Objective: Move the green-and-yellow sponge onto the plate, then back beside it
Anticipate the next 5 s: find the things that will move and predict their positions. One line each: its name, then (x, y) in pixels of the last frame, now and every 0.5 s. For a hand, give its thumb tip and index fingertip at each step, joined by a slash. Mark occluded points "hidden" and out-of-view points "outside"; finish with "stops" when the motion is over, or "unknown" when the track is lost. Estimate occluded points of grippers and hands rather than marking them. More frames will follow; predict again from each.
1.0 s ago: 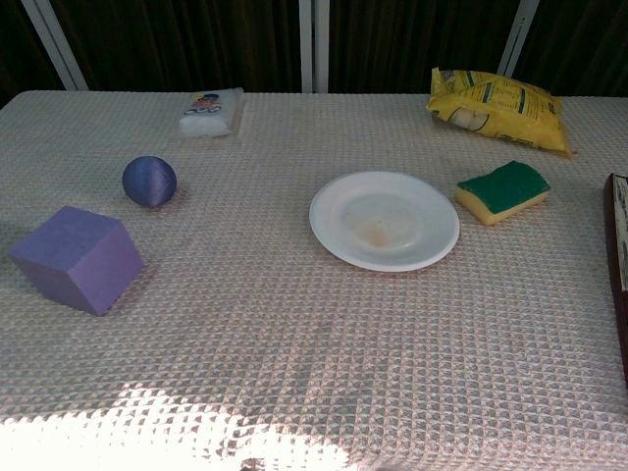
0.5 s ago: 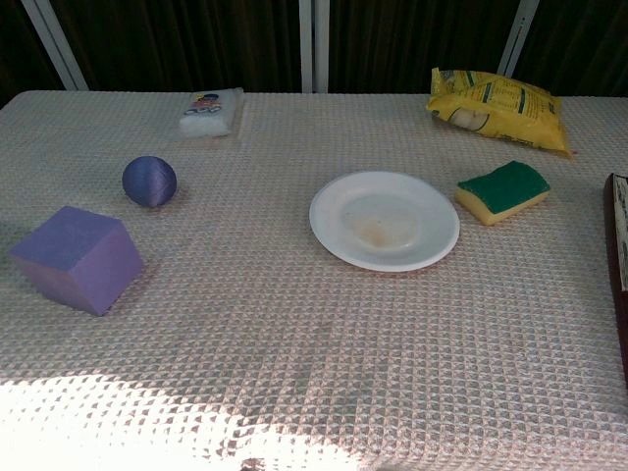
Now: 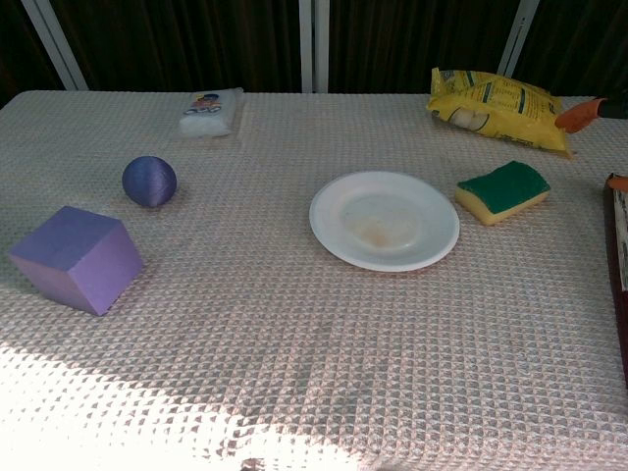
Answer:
green-and-yellow sponge: (502, 192) (502, 192) (500, 192) (504, 192) (506, 167) (440, 182) (384, 202) (392, 209) (383, 200) (407, 201) (398, 212)
silver robot hand with orange fingertips: (608, 182)/(557, 123) (554, 198)/(507, 155) (526, 203)/(479, 162) (527, 200)/(490, 172) (531, 172)/(493, 150) (464, 178)/(427, 165) (407, 193)/(370, 181) (417, 202)/(381, 190) (408, 191)/(373, 180) (430, 196)/(394, 184) (421, 209)/(385, 197)

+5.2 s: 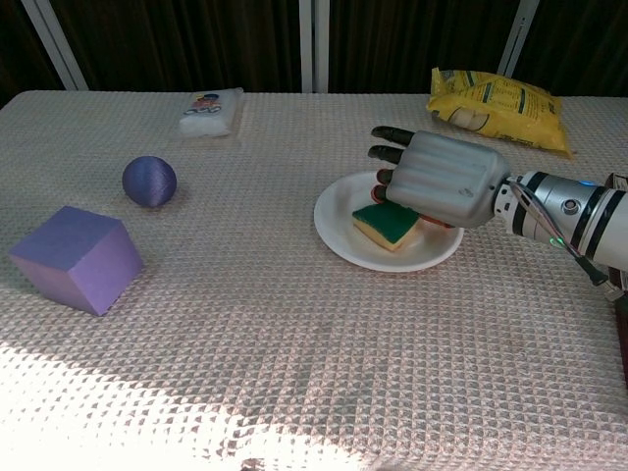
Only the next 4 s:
green-and-yellow sponge: (394, 217) (393, 207) (394, 201) (382, 197) (421, 171) (482, 150) (491, 167) stops
silver robot hand with orange fingertips: (417, 214)/(381, 202) (415, 201)/(379, 191) (416, 194)/(381, 185) (404, 190)/(368, 182) (442, 171)/(406, 155) (501, 157)/(459, 122) (536, 160)/(483, 102) (577, 137)/(524, 68) outside

